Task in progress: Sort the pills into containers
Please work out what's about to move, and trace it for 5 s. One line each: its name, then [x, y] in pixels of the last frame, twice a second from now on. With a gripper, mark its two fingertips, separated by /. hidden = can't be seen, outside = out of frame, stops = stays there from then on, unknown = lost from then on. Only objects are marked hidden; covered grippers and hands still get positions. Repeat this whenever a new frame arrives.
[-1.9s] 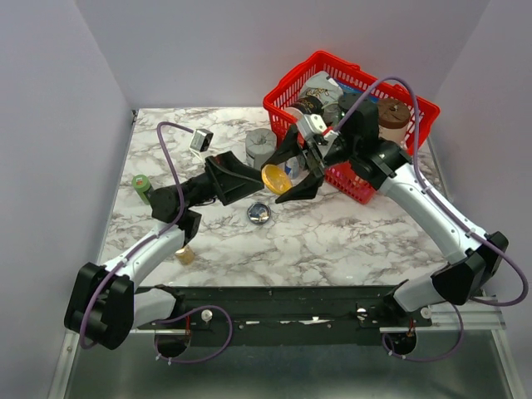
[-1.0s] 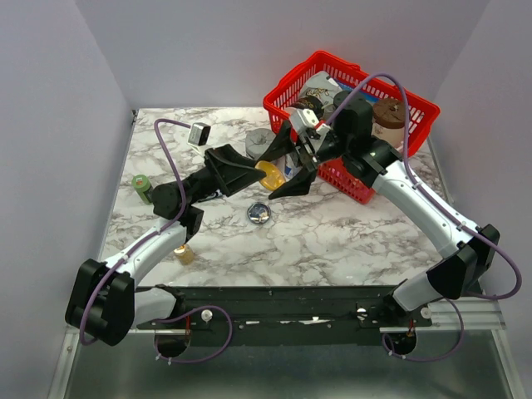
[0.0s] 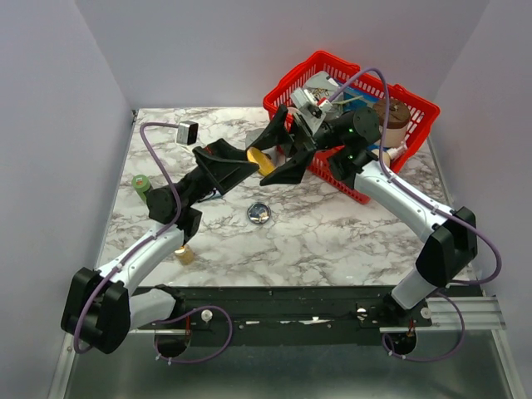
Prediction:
robot's left gripper: [268, 154]/[257, 162] [264, 146]/[252, 153] [263, 144]/[251, 150] [263, 144]/[251, 149] [263, 144]/[252, 148] [263, 145]/[253, 149] [265, 147]/[255, 152] [263, 147]/[253, 150] stops
robot's right gripper: [260, 180]/[246, 151] [258, 175]/[243, 145] [256, 170]/[241, 140] [256, 169]/[241, 139] [256, 169]/[241, 139] [256, 169]/[241, 139] [258, 172]/[240, 138] [258, 170]/[243, 141] stops

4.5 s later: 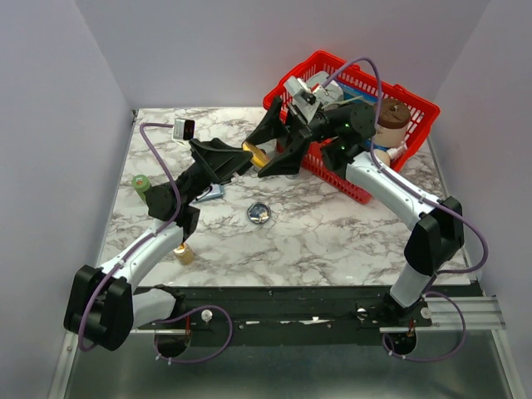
round yellow pill case: [255, 155] [255, 154] [254, 153] [256, 158] [257, 162] [258, 165] [261, 175] [263, 183] [263, 185] [265, 189] [267, 192]
robot's left gripper: [262, 150]/[251, 151] [261, 150]/[250, 150] [261, 150]/[250, 149] [263, 156]/[253, 156] [264, 157]/[254, 158] [263, 160]/[255, 162] [265, 171]/[258, 170] [265, 177]/[258, 176] [266, 180]/[258, 180] [270, 187]/[262, 186] [271, 187]/[262, 187]
robot's right gripper: [258, 170]/[243, 144] [256, 168]/[242, 144] [257, 167]/[242, 144] [263, 165]/[247, 134] [261, 169]/[245, 137] [260, 178]/[242, 146] [267, 183]/[250, 146] [275, 197]/[259, 160] [268, 207]/[250, 171] [268, 211]/[247, 176] [267, 213]/[248, 184]

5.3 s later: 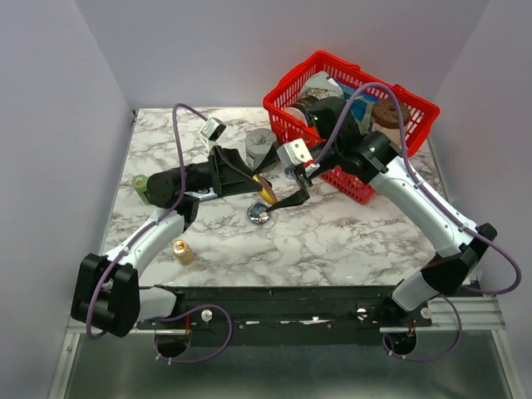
round yellow pill case: [265, 190] [257, 176] [254, 169] [252, 166] [251, 165] [251, 165] [252, 168] [251, 170] [250, 170] stops
robot's left gripper: [271, 183]/[262, 185] [265, 170]/[257, 179] [259, 161]/[253, 167] [257, 158]/[249, 158] [255, 157]/[249, 157] [256, 156]/[249, 156] [257, 159]/[248, 162] [256, 160]/[246, 163] [256, 160]/[246, 163] [254, 161]/[242, 163] [251, 160]/[239, 162]
robot's right gripper: [264, 210]/[249, 179] [255, 196]/[244, 162] [250, 187]/[243, 153] [249, 184]/[242, 150] [247, 183]/[241, 149] [247, 183]/[241, 149] [250, 190]/[241, 151] [253, 190]/[242, 151] [252, 187]/[242, 153] stops

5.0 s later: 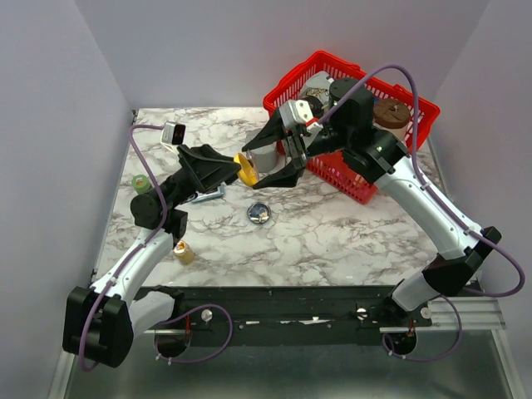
robot's left gripper: [251, 160]/[239, 162] [247, 158]/[236, 160] [248, 161]/[244, 165] [249, 161]/[245, 165] [249, 162]/[246, 166] [248, 162]/[246, 166] [248, 162]/[246, 166] [245, 159]/[245, 161] [240, 156]/[245, 156] stops
robot's right gripper: [253, 184]/[243, 150] [264, 177]/[259, 141] [257, 183]/[254, 150] [247, 176]/[251, 148] [247, 172]/[253, 146] [250, 170]/[255, 148] [252, 167]/[257, 149] [252, 163]/[257, 148] [248, 160]/[253, 149] [246, 154]/[247, 153] [248, 149]/[248, 149]

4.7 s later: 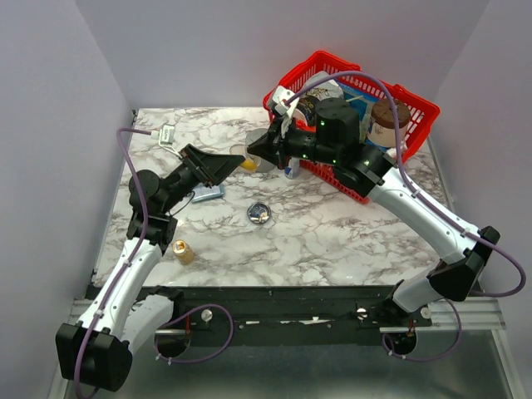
round yellow pill case: [243, 162] [243, 170] [266, 189] [285, 203] [284, 204] [286, 205] [288, 214] stops
robot's left gripper: [238, 156]/[243, 156] [232, 164]/[241, 166] [230, 174]/[241, 176] [278, 193]/[279, 193] [280, 197]/[281, 197] [276, 213]/[277, 213] [264, 208]/[270, 207] [216, 193]/[235, 194] [206, 202]/[226, 203] [205, 203]/[226, 204] [165, 193]/[194, 191]
robot's right gripper: [247, 149]/[247, 149] [251, 151]/[251, 151] [276, 179]/[276, 179] [288, 189]/[288, 189] [288, 185]/[288, 185] [290, 183]/[290, 183] [292, 193]/[292, 193] [290, 198]/[290, 198] [289, 201]/[291, 198] [287, 209]/[290, 204] [257, 244]/[250, 213]

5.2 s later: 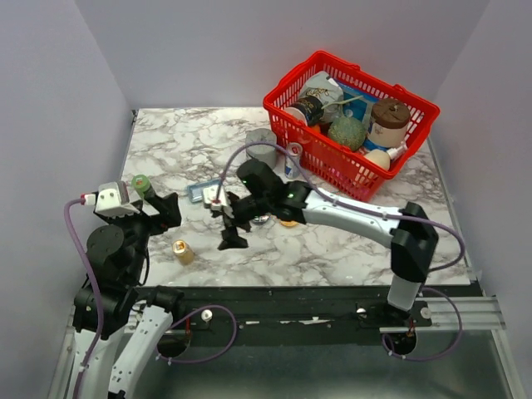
clear bottle of amber pills: [183, 252] [183, 252] [183, 252] [225, 216] [266, 198] [270, 214] [269, 213] [269, 213] [267, 218] stops
robot's left gripper: [144, 199]/[175, 192] [99, 225]/[129, 210] [88, 234]/[118, 217] [120, 223]/[151, 217] [227, 202]/[244, 221] [270, 206]/[280, 234] [267, 203]/[279, 222] [271, 209]/[278, 221] [265, 216]/[271, 229] [264, 215]/[271, 227] [261, 209]/[274, 234]
robot's right gripper: [219, 248]/[213, 217] [179, 252]/[184, 224] [176, 256]/[181, 234] [206, 240]/[209, 227] [274, 203]/[276, 191] [275, 211]/[275, 200] [276, 207]/[277, 197] [277, 208]/[278, 197] [278, 209]/[281, 187] [274, 217]/[278, 206] [275, 216]/[277, 208]

